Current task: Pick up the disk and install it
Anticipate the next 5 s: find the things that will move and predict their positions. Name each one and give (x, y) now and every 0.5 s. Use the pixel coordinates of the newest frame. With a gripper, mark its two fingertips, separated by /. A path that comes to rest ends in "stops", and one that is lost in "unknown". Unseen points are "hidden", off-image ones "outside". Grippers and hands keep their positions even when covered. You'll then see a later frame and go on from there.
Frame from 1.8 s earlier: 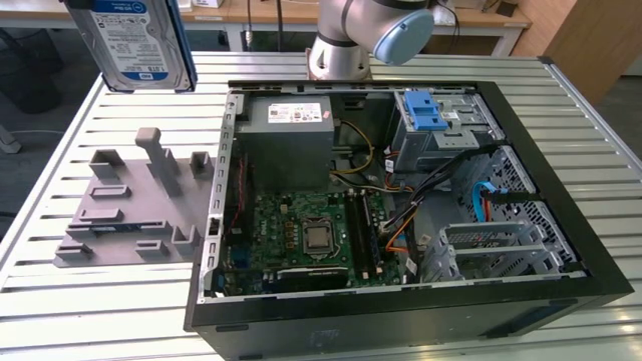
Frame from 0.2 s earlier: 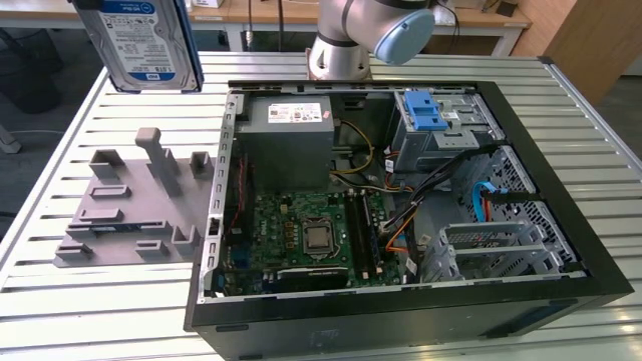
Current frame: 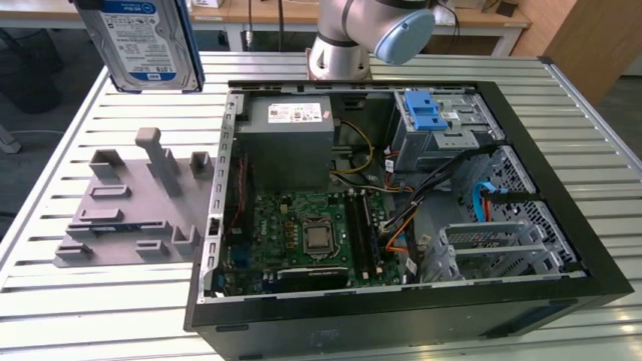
hard disk in blue caddy: (140, 28) (143, 28) (145, 28) (146, 28) (149, 28) (151, 29) (152, 29) (154, 29) (156, 29) stops
robot gripper: (91, 8)/(96, 3) (94, 9)/(99, 4) (96, 9)/(101, 4) (98, 9)/(103, 4) (101, 9)/(106, 4) (102, 10)/(107, 5) (104, 10)/(109, 5) (106, 10)/(111, 5) (108, 10)/(113, 5) stops

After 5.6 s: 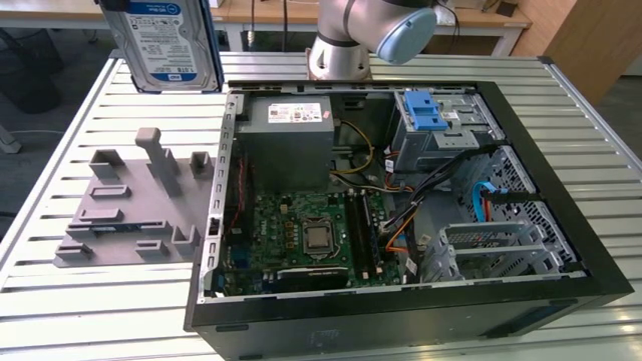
hard disk in blue caddy: (164, 29) (166, 31) (171, 31) (178, 32) (183, 32) (188, 33) (193, 33) (198, 33) (199, 34) stops
robot gripper: (116, 11)/(120, 6) (120, 12)/(124, 7) (125, 13)/(129, 8) (131, 14)/(135, 9) (137, 14)/(141, 9) (143, 15)/(146, 10) (149, 15)/(152, 10) (154, 15)/(157, 10) (155, 15)/(158, 10) stops

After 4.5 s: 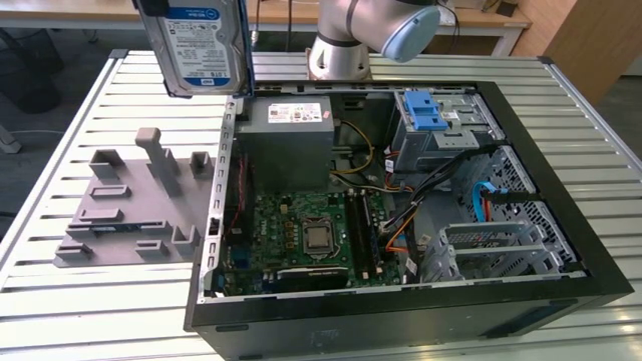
hard disk in blue caddy: (200, 34) (202, 35) (205, 36) (209, 37) (213, 38) (218, 38) (223, 39) (228, 39) (234, 40) (239, 40) (244, 41)
robot gripper: (156, 15)/(159, 10) (160, 17)/(163, 11) (163, 19)/(166, 13) (167, 20)/(170, 14) (172, 21)/(175, 15) (177, 21)/(180, 15) (182, 22)/(185, 16) (188, 22)/(191, 16) (194, 23)/(197, 17) (200, 24)/(203, 18) (205, 24)/(208, 18)

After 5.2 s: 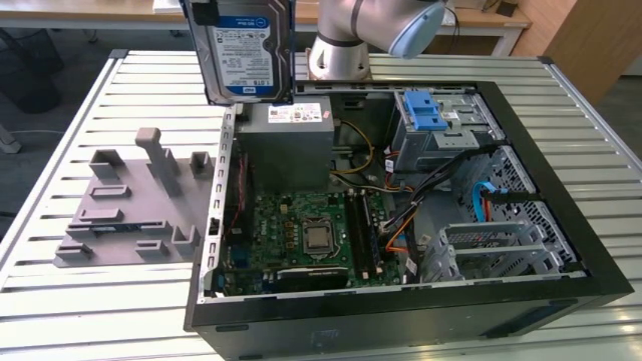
hard disk in blue caddy: (246, 41) (248, 41) (250, 41) (251, 42) (252, 43) (254, 45) (257, 47) (258, 50) (261, 52) (267, 53) (271, 54)
robot gripper: (207, 24)/(210, 18) (209, 25)/(212, 19) (211, 25)/(214, 19) (211, 25)/(214, 19) (213, 26)/(216, 20) (215, 28)/(218, 22) (218, 30)/(220, 24) (219, 33)/(221, 27) (223, 36)/(225, 30) (230, 37)/(232, 31) (234, 38)/(236, 32)

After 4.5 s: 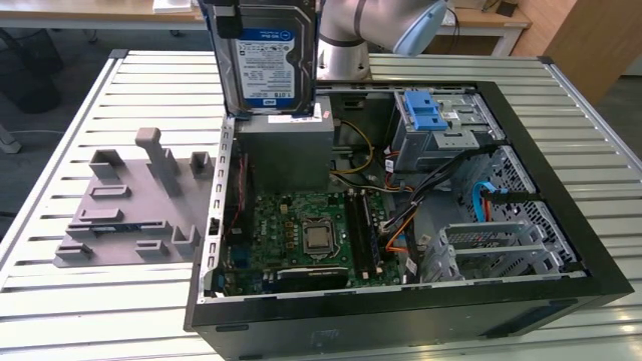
hard disk in blue caddy: (267, 53) (271, 54) (274, 54) (276, 55) (277, 56) (278, 56) stops
robot gripper: (230, 37)/(232, 31) (234, 38)/(236, 32) (237, 38)/(239, 32) (239, 39)/(240, 33) (240, 40)/(242, 34) (241, 40)/(243, 34) (242, 41)/(244, 35) stops

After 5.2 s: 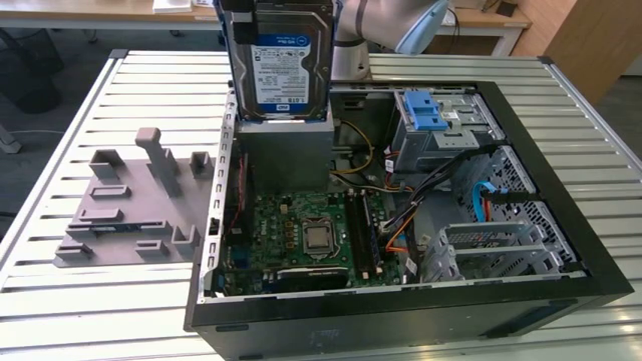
hard disk in blue caddy: (283, 58) (283, 59) (284, 59) (284, 60) (285, 60) (286, 60) (288, 61) (289, 61) (291, 62) (295, 62) (297, 63)
robot gripper: (246, 43)/(248, 37) (247, 43)/(249, 37) (248, 44)/(250, 38) (249, 44)/(251, 38) (250, 44)/(252, 38) (251, 45)/(253, 39) (253, 45)/(255, 39) (254, 46)/(256, 40) (256, 46)/(258, 40) (260, 47)/(261, 41) (262, 48)/(263, 42)

